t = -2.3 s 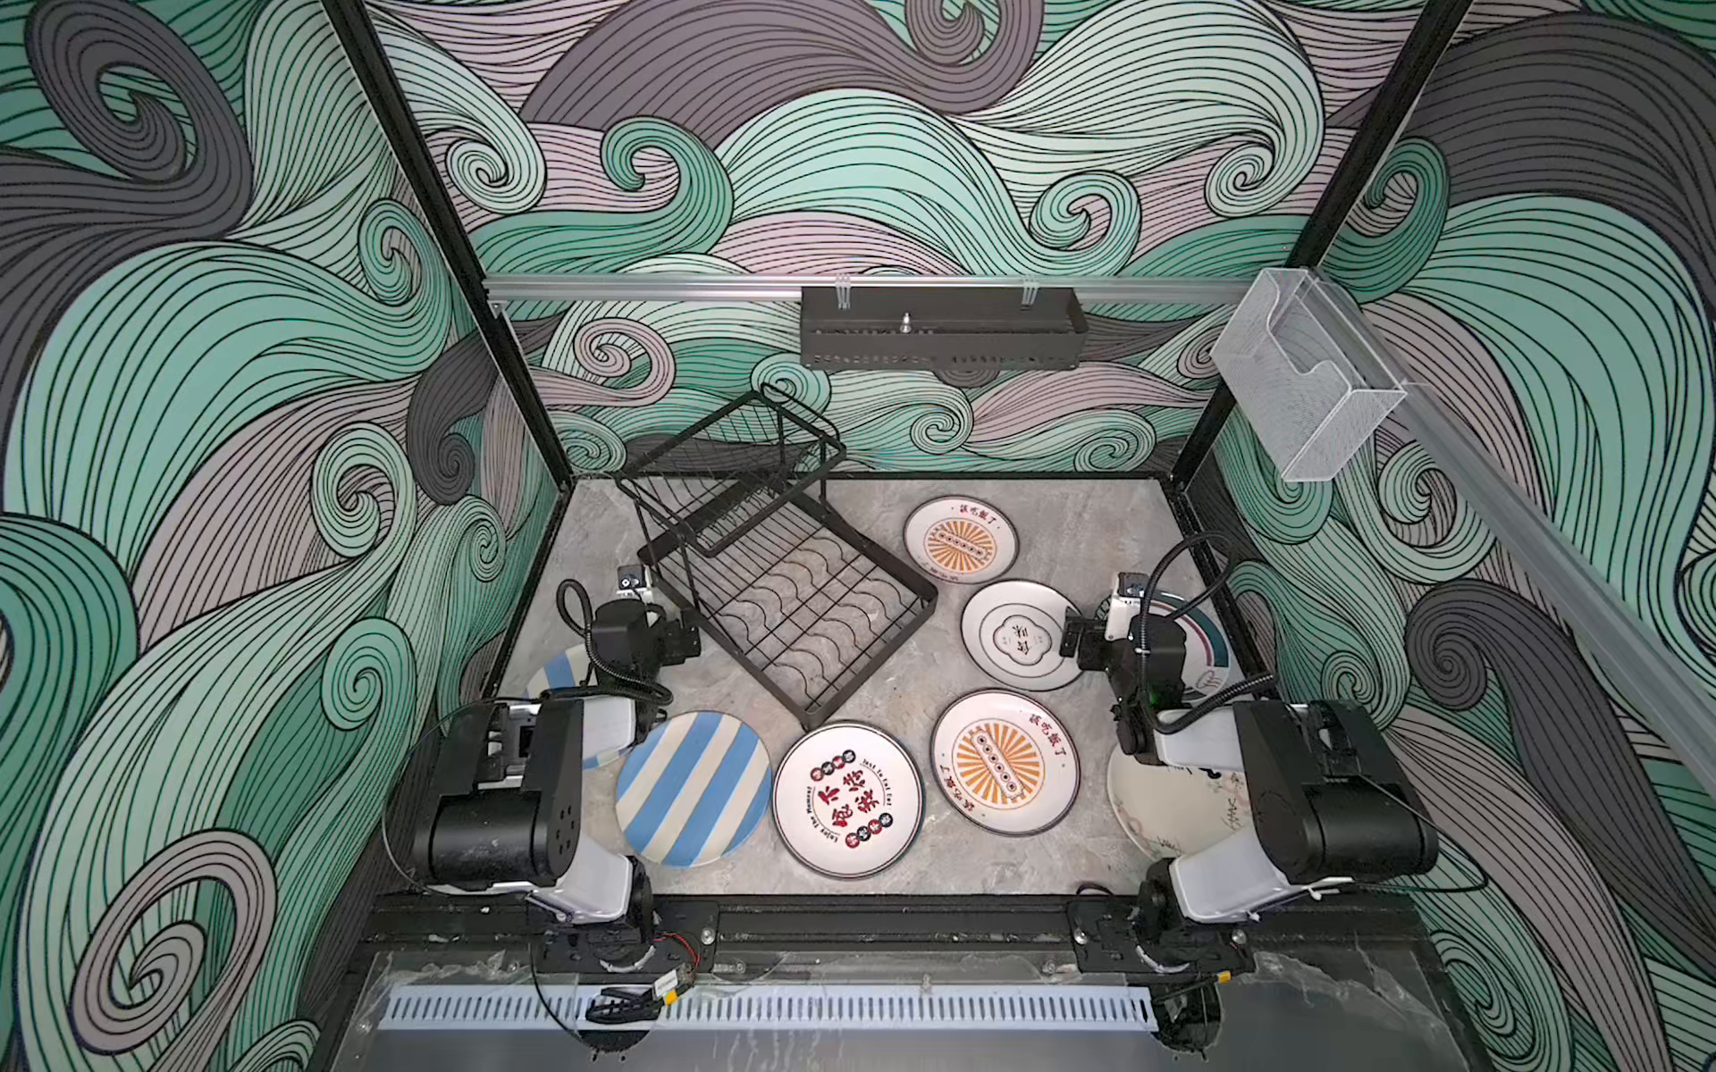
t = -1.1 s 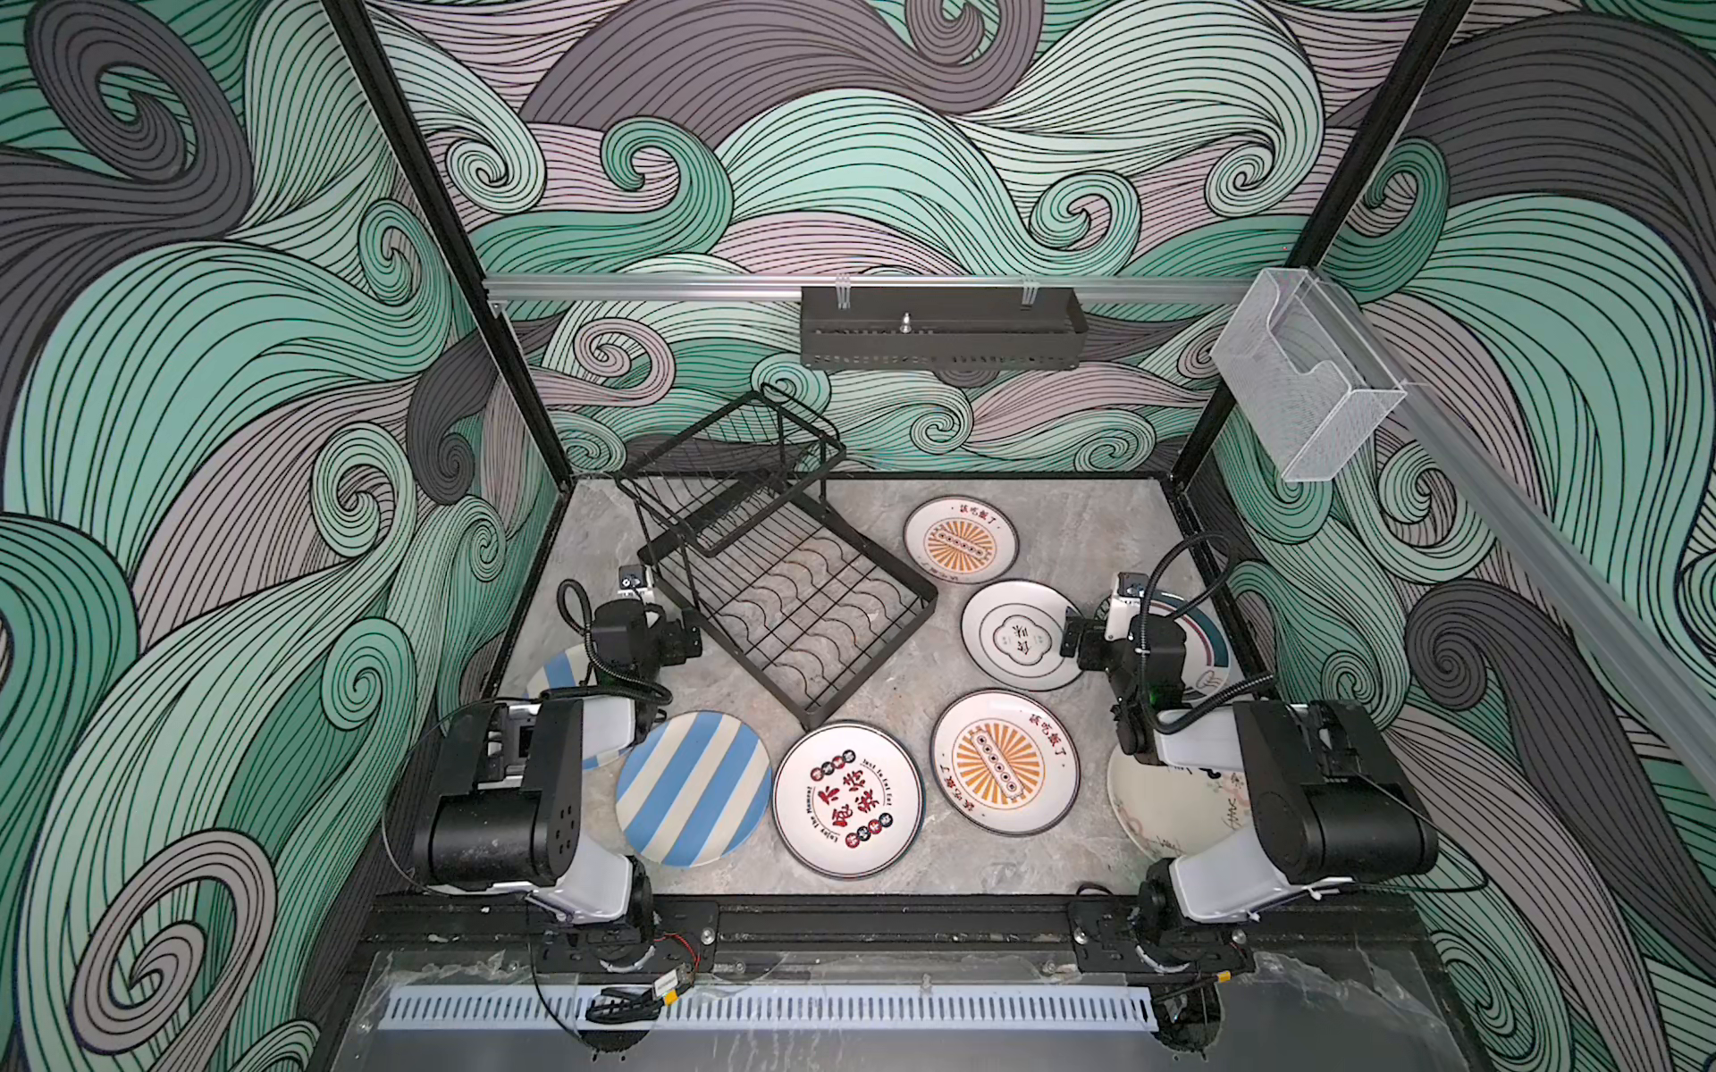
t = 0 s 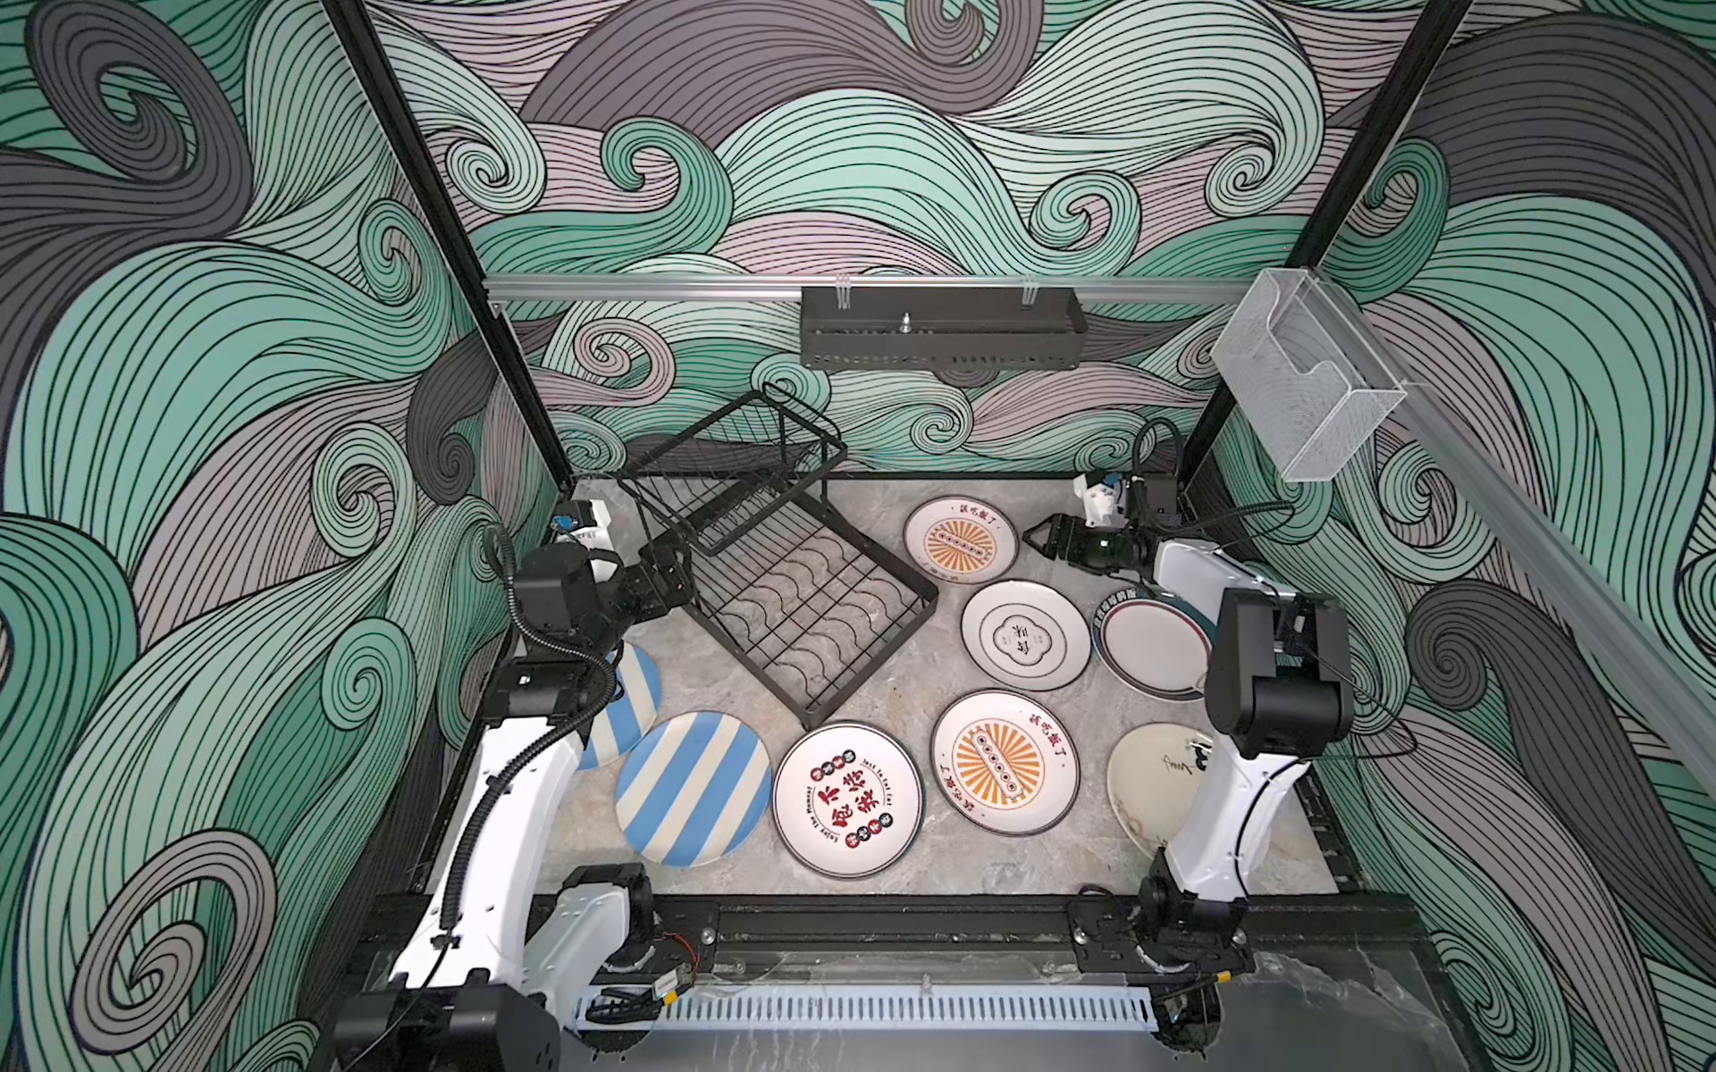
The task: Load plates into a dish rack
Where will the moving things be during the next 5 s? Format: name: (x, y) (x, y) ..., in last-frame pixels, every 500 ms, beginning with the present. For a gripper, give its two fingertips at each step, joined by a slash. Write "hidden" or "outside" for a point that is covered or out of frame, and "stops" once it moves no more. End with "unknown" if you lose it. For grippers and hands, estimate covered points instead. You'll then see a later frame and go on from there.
small orange sunburst plate: (960, 539) (960, 539) (960, 539) (960, 539) (960, 539) (961, 537) (966, 537) (975, 533) (967, 546) (936, 607) (935, 617)
robot's left gripper: (623, 567)/(687, 548) (617, 523)/(685, 507) (611, 527)/(679, 509) (616, 531)/(681, 513) (616, 532)/(681, 515) (616, 533)/(682, 517) (616, 534)/(681, 519) (614, 535)/(681, 522) (644, 543)/(706, 532) (756, 606)/(814, 604) (841, 615)/(898, 620)
robot's right gripper: (1023, 536)/(1052, 547) (1011, 544)/(1036, 557) (998, 540)/(1020, 552) (1000, 552)/(1018, 566) (1000, 551)/(1010, 561) (1007, 550)/(1011, 556) (1011, 549)/(1012, 551) (1027, 545)/(1029, 547) (1026, 552)/(1028, 554) (991, 603)/(992, 605) (987, 612)/(988, 614)

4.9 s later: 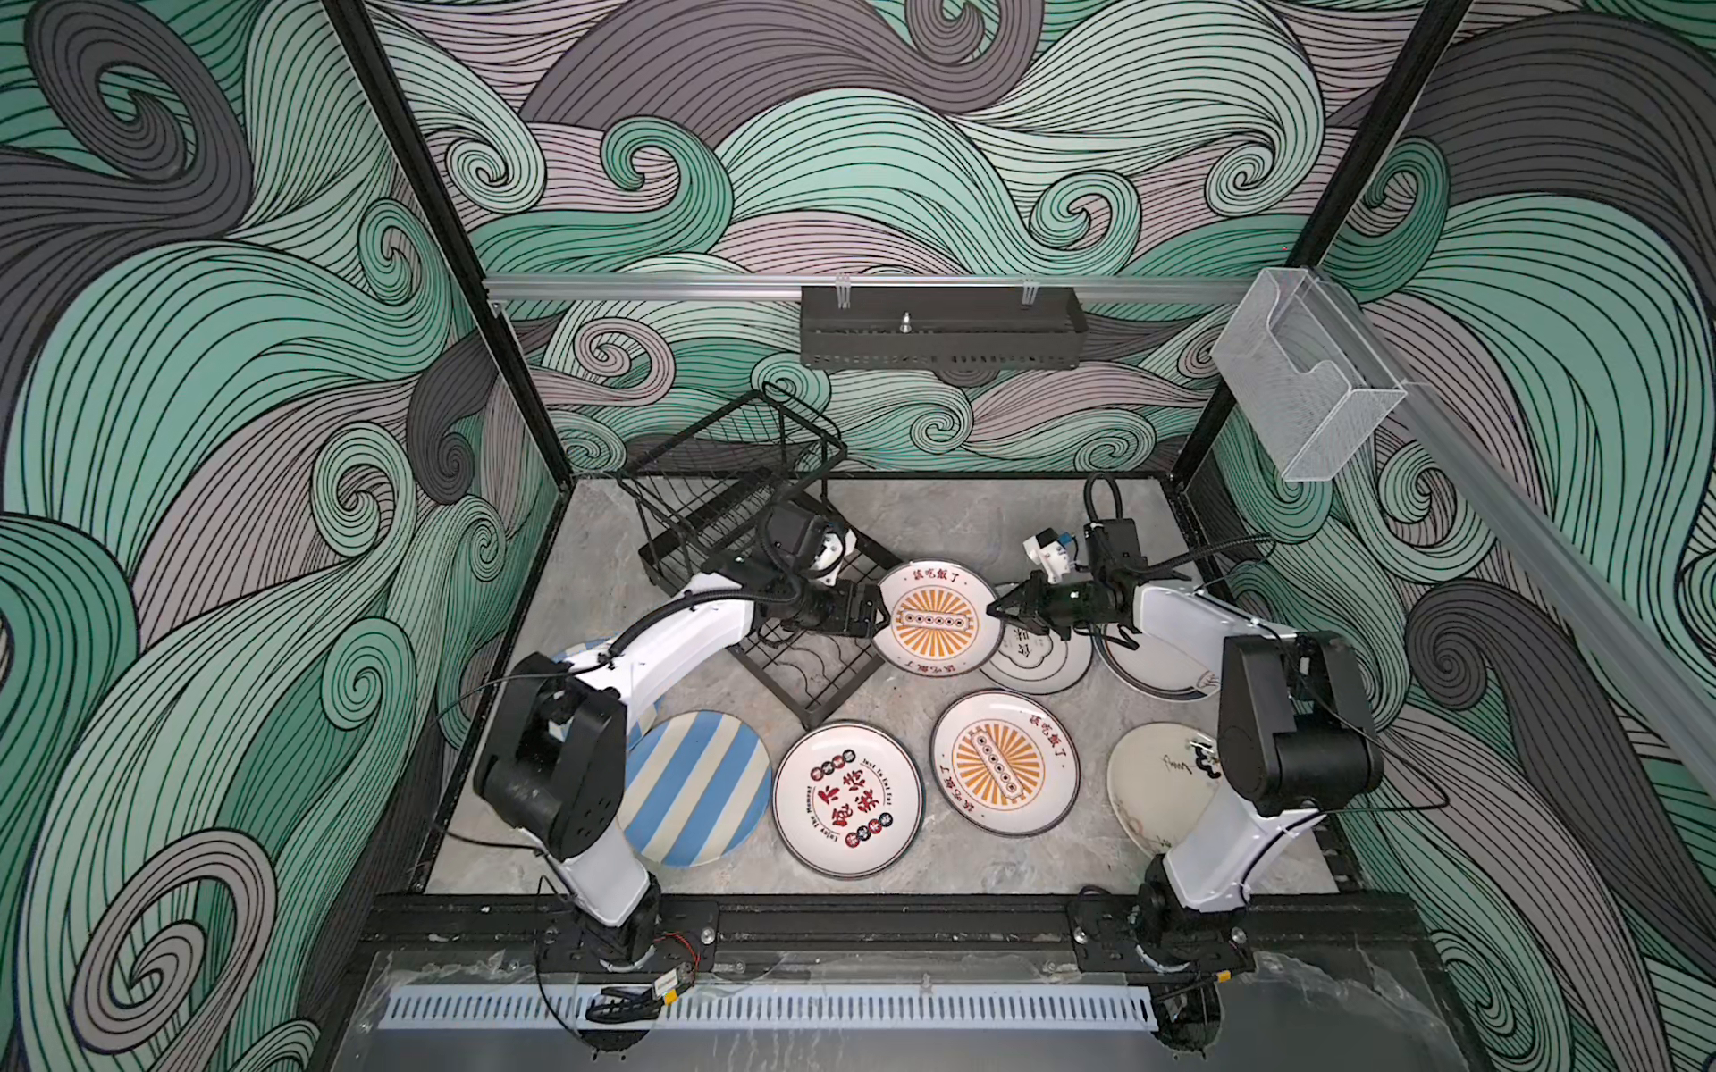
small orange sunburst plate: (936, 616) (932, 619) (928, 621) (928, 620) (960, 580) (962, 513) (917, 457) (863, 406) (815, 368) (799, 376) (786, 381)
robot's left gripper: (832, 616)/(889, 620) (858, 618)/(913, 627) (862, 619)/(917, 629) (862, 620)/(916, 631) (829, 591)/(887, 601) (717, 560)/(782, 563) (656, 574)/(717, 560) (662, 579)/(721, 565) (673, 586)/(728, 572) stops
robot's right gripper: (987, 611)/(989, 612) (977, 615)/(979, 616) (972, 613)/(976, 616) (970, 611)/(972, 612) (1006, 581)/(1008, 582) (1021, 496)/(1024, 496) (997, 420)/(1000, 420) (892, 387)/(895, 387) (862, 353)/(866, 352) (849, 363)/(852, 361) (827, 367)/(830, 365)

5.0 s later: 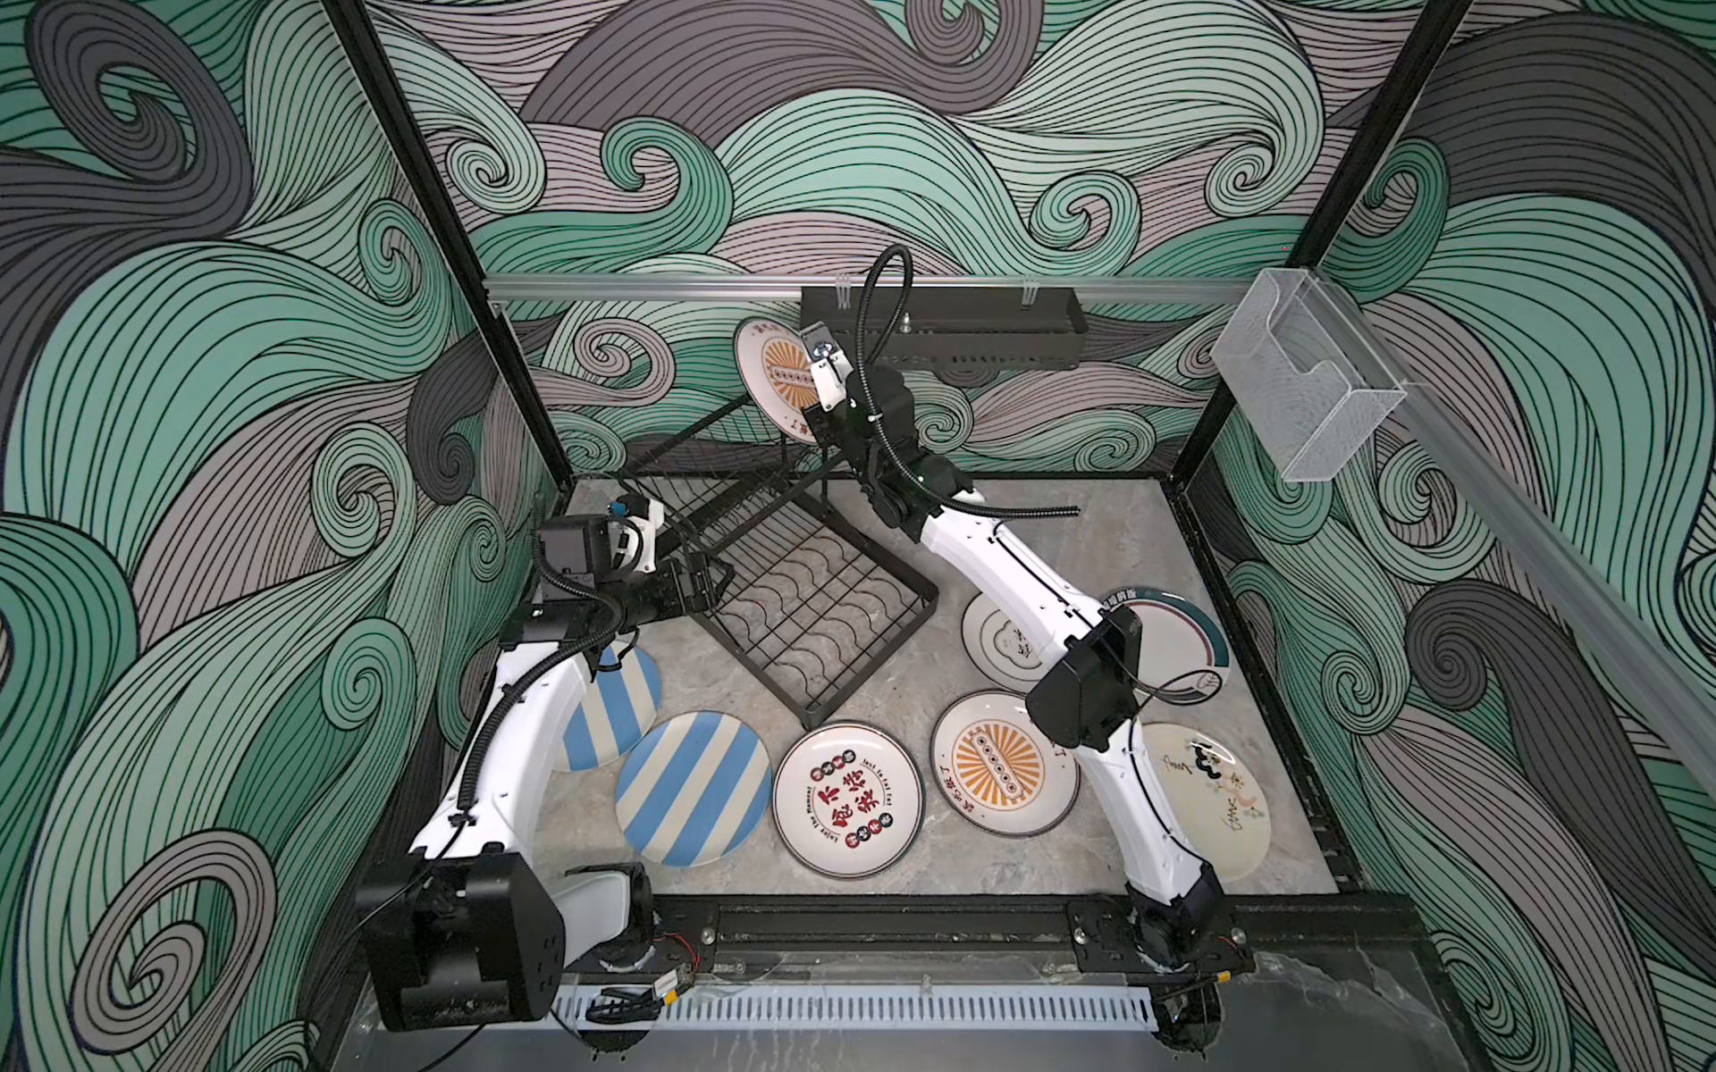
robot's left gripper: (677, 583)/(731, 570) (679, 583)/(733, 570) (680, 583)/(734, 570) (681, 583)/(734, 570) (681, 583)/(734, 570) (682, 583)/(734, 570) (671, 584)/(728, 573) (652, 559)/(717, 547) (747, 549)/(809, 556) (857, 567)/(914, 587) (895, 576)/(948, 600)
robot's right gripper: (827, 367)/(830, 365) (833, 354)/(836, 352) (826, 367)/(829, 365) (820, 379)/(823, 378) (819, 382)/(825, 379) (814, 379)/(842, 365) (814, 393)/(866, 362) (950, 483)/(1015, 461) (1048, 624)/(1115, 629) (1072, 653)/(1131, 676) (1064, 654)/(1108, 684)

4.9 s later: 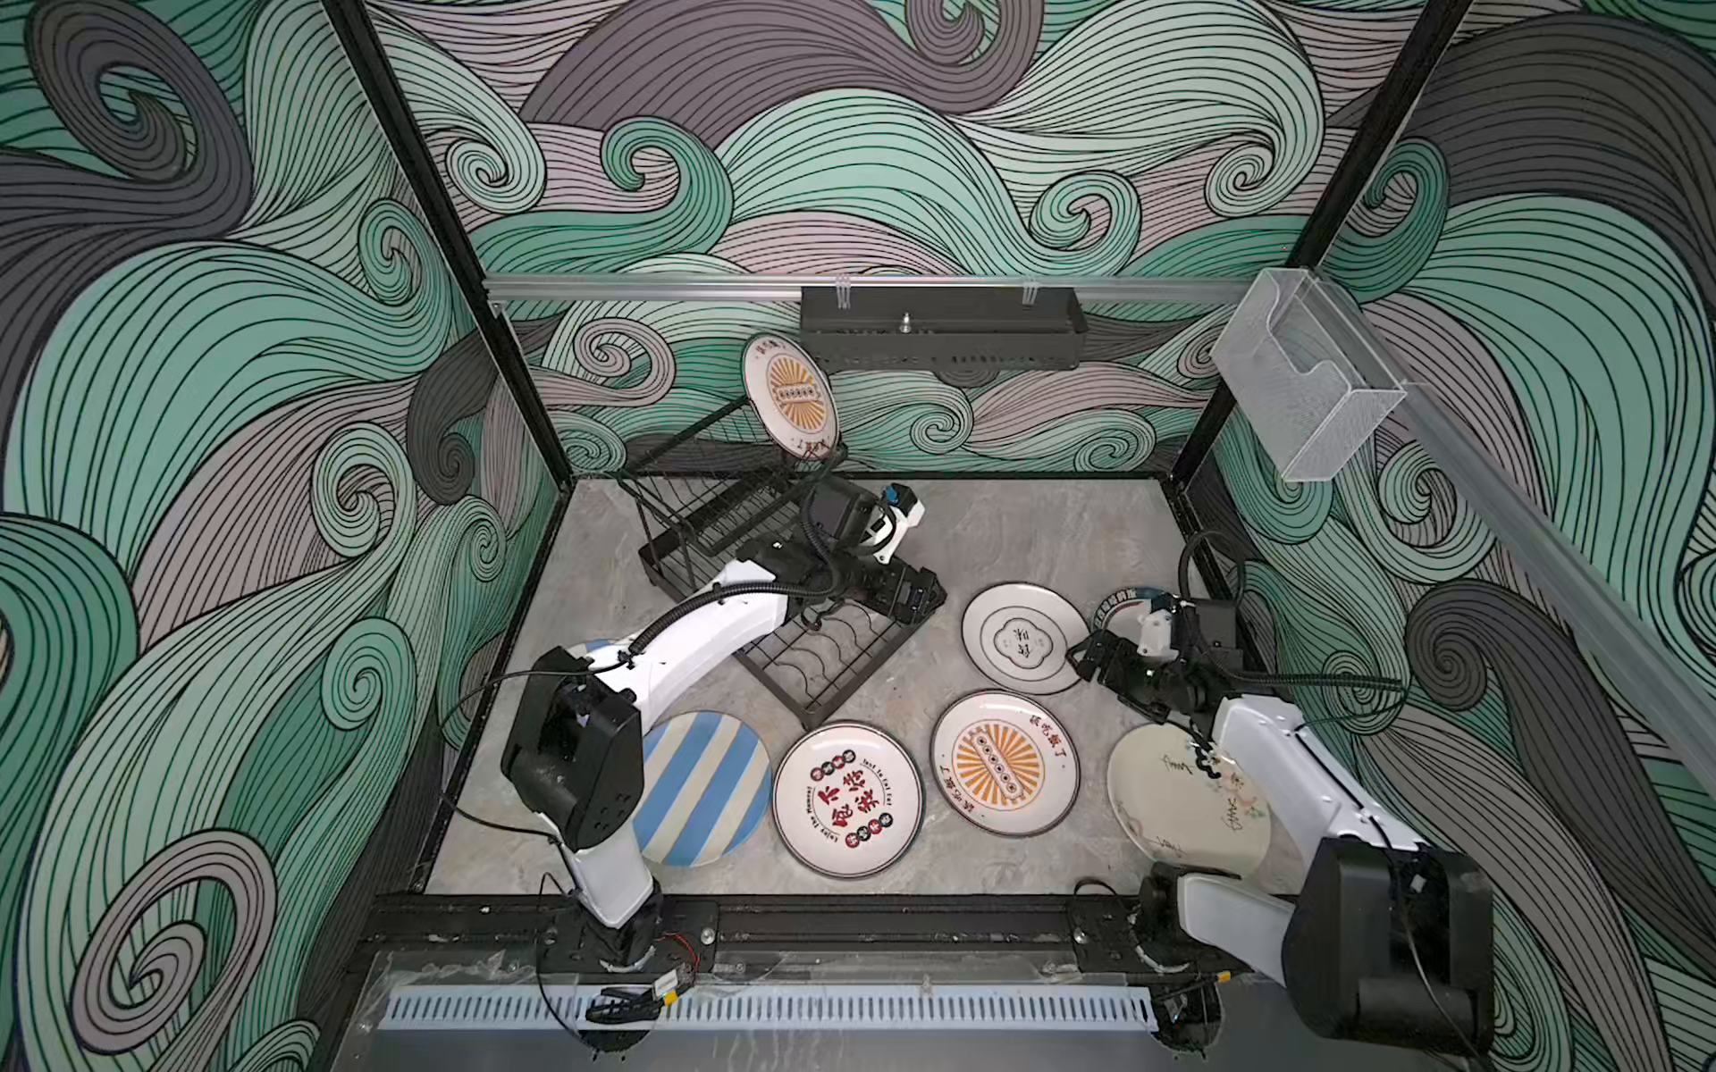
white plate with black motif: (1024, 635) (1024, 635) (1024, 635) (1024, 635) (1024, 635) (1026, 635) (1019, 608) (989, 594) (946, 606) (930, 608) (930, 608)
robot's left gripper: (891, 573)/(945, 598) (909, 584)/(961, 609) (901, 592)/(952, 618) (891, 592)/(944, 619) (878, 587)/(933, 614) (874, 585)/(930, 611) (872, 583)/(928, 608) (859, 577)/(916, 597) (865, 605)/(920, 618) stops
robot's right gripper: (1067, 655)/(1114, 685) (1056, 668)/(1092, 698) (1058, 666)/(1079, 693) (1065, 660)/(1078, 680) (1068, 669)/(1071, 675) (1071, 664)/(1072, 667) (1084, 630)/(1085, 632) (1025, 617)/(1026, 619) (994, 620)/(996, 622) (978, 617)/(980, 619) (976, 617)/(980, 620)

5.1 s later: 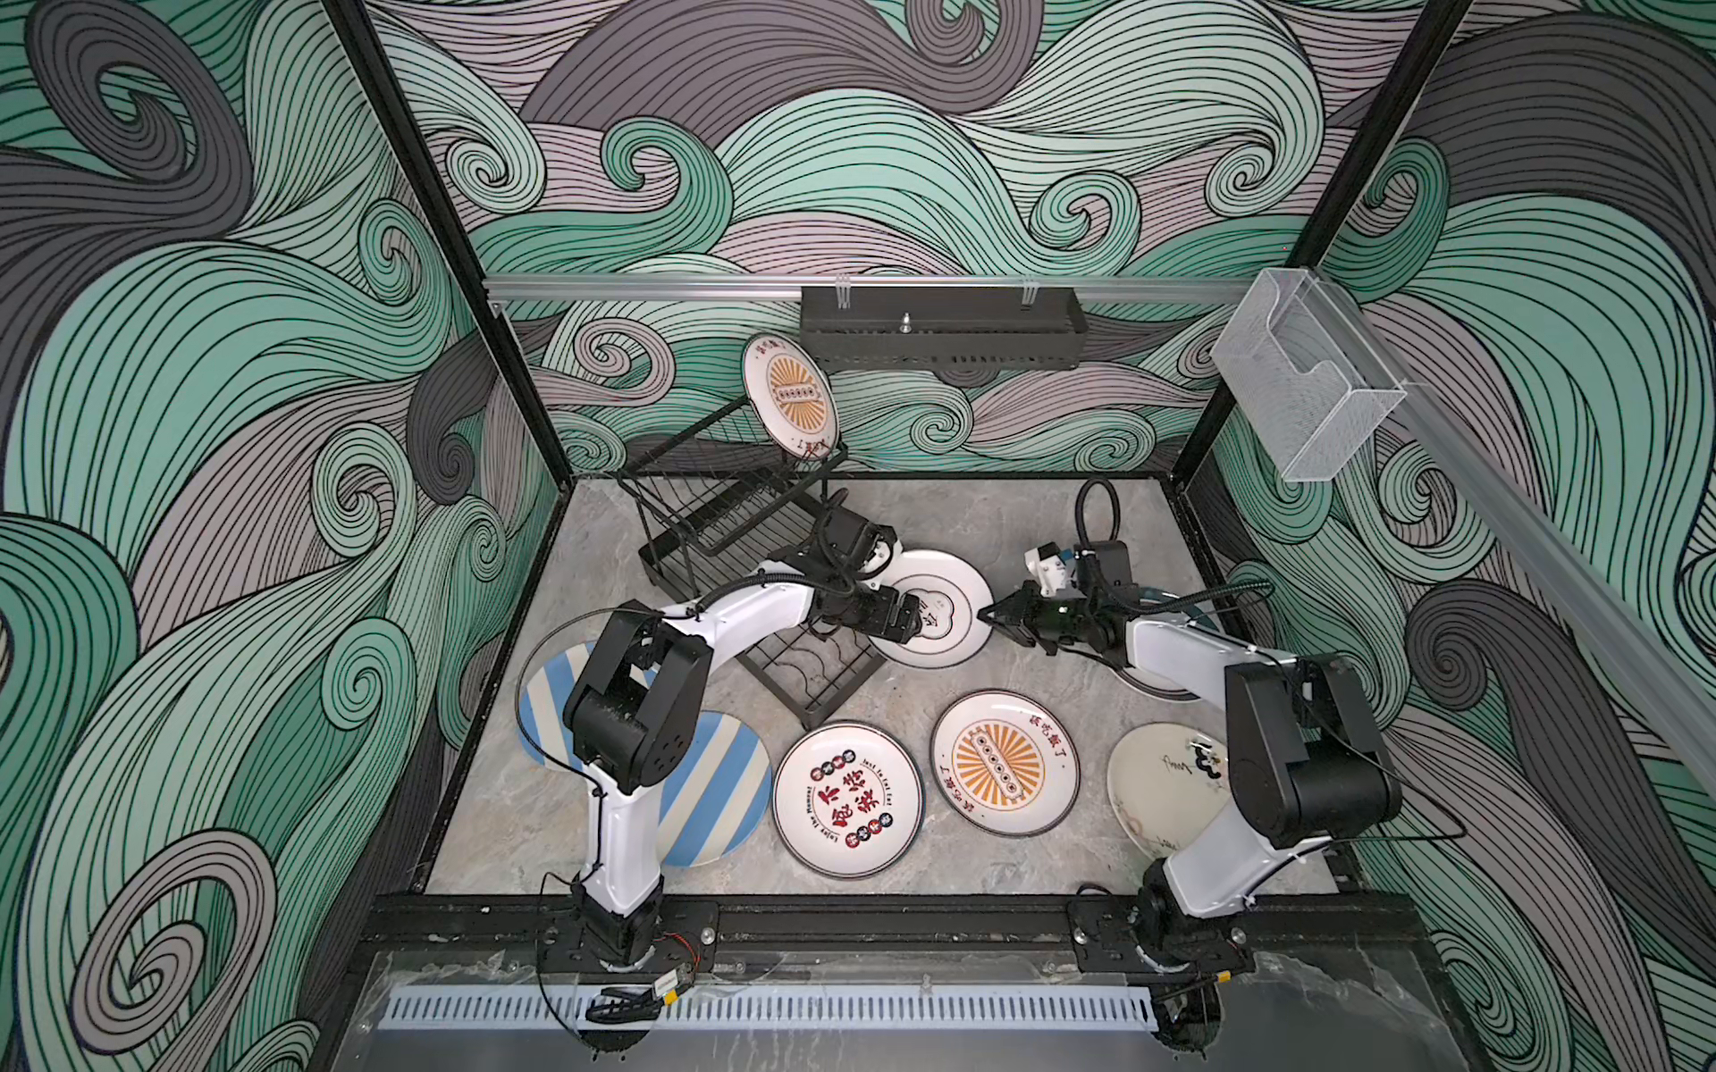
white plate with black motif: (930, 608) (945, 541) (941, 477) (863, 426) (822, 399) (795, 365) (785, 371) (776, 379) (769, 396) stops
robot's left gripper: (867, 614)/(921, 628) (851, 598)/(909, 611) (738, 576)/(799, 573) (657, 587)/(724, 575) (646, 605)/(712, 590) (656, 606)/(720, 592) stops
robot's right gripper: (978, 615)/(979, 617) (1009, 593)/(1011, 595) (1010, 474)/(1012, 475) (925, 422)/(929, 422) (874, 398)/(877, 397) (846, 361)/(850, 360) (829, 371)/(832, 370) (823, 378)/(826, 377) (813, 389)/(816, 387) (810, 399)/(813, 398) (798, 399)/(828, 385)

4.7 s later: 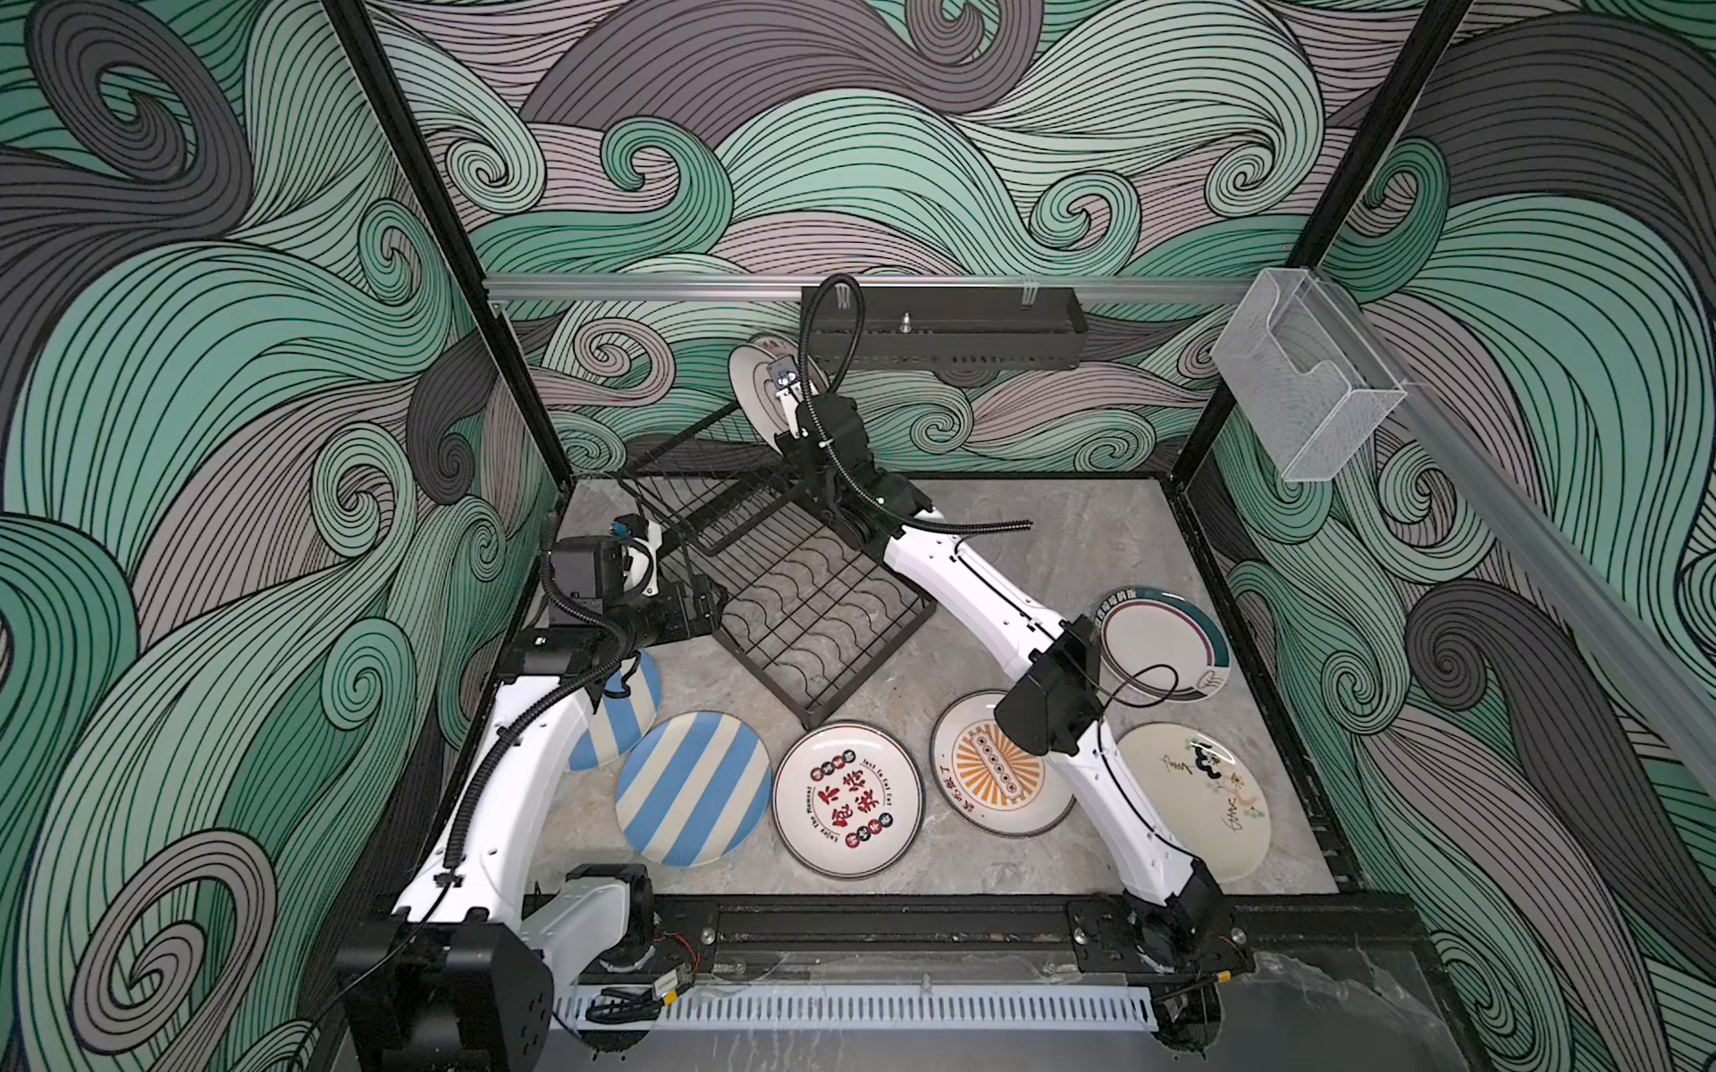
teal-rimmed white plate: (1161, 643) (1161, 643) (1161, 643) (1161, 643) (1161, 643) (1161, 643) (1161, 643) (1161, 643) (1161, 643) (1099, 638) (1081, 634)
robot's left gripper: (662, 605)/(725, 593) (662, 605)/(725, 593) (662, 604)/(725, 594) (663, 602)/(726, 593) (717, 600)/(775, 594) (778, 598)/(833, 599) (801, 593)/(855, 597) (821, 591)/(874, 597) stops
robot's right gripper: (809, 399)/(819, 393) (790, 404)/(835, 384) (812, 395)/(881, 362) (927, 484)/(997, 459) (1062, 613)/(1135, 616) (1061, 638)/(1122, 658) (1065, 627)/(1126, 648) (1058, 617)/(1116, 639) (1046, 619)/(1100, 642) (994, 605)/(1041, 623) (964, 596)/(1006, 608)

